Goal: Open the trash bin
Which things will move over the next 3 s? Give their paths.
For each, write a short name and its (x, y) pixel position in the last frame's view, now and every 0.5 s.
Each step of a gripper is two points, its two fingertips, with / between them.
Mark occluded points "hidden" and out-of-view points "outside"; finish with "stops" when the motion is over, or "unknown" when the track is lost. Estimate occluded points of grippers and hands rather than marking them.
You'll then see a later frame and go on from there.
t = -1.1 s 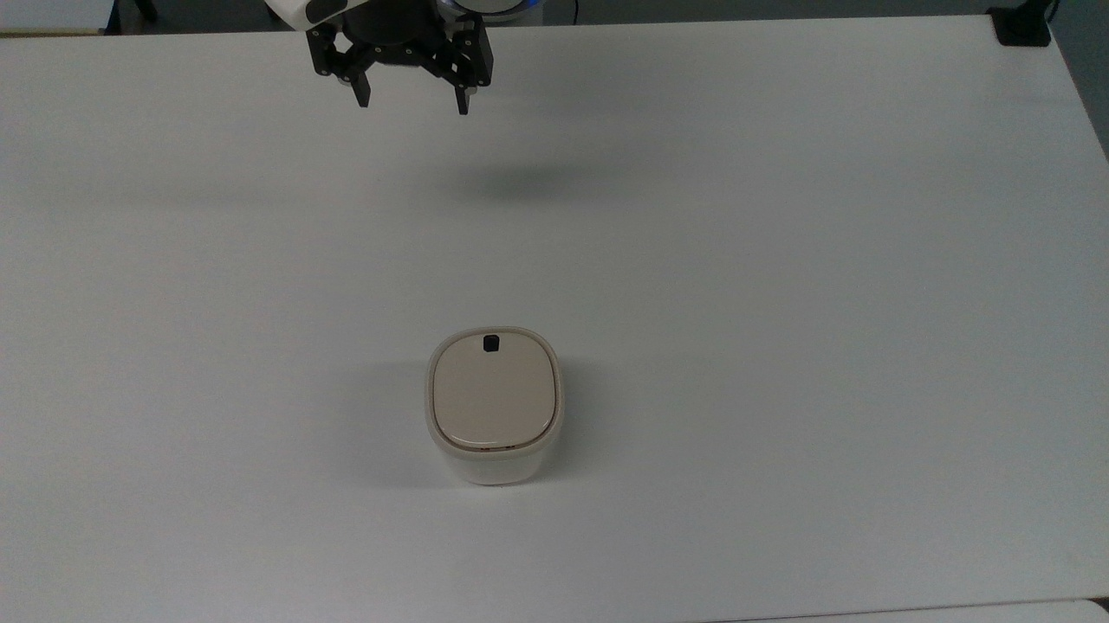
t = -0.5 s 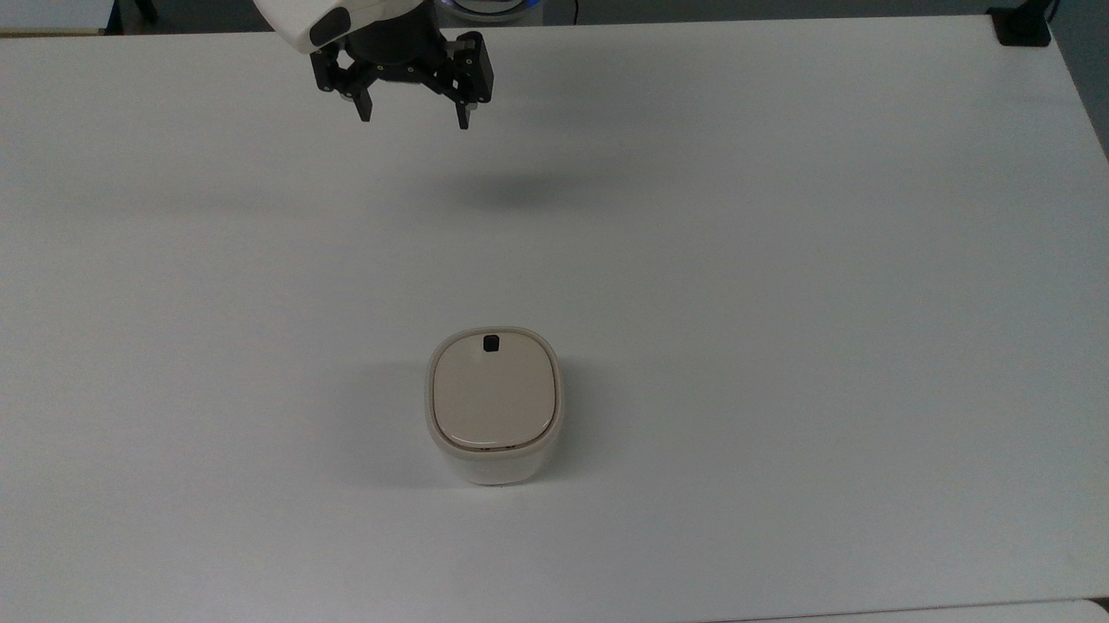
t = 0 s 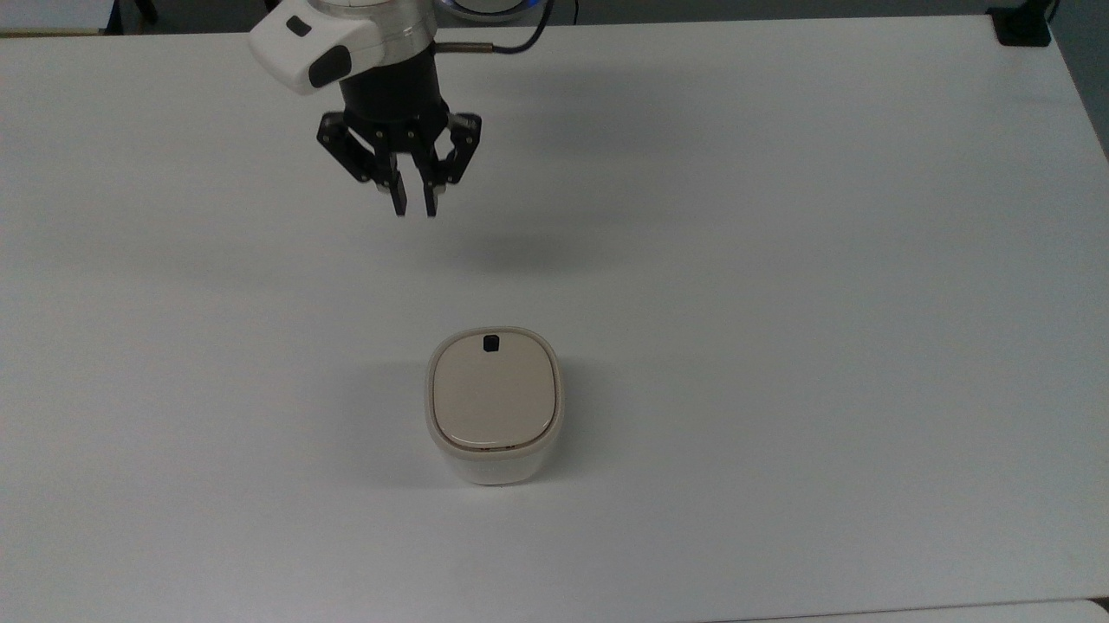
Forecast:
beige trash bin lid: (494, 391) (494, 391) (494, 391) (494, 391) (494, 391) (494, 397) (494, 415)
gripper: (402, 205)/(434, 206) (468, 311)/(469, 311) (496, 339)/(497, 339) (496, 345)/(497, 345) (498, 346)/(499, 346) (475, 311)/(510, 310) (407, 143)/(500, 144)

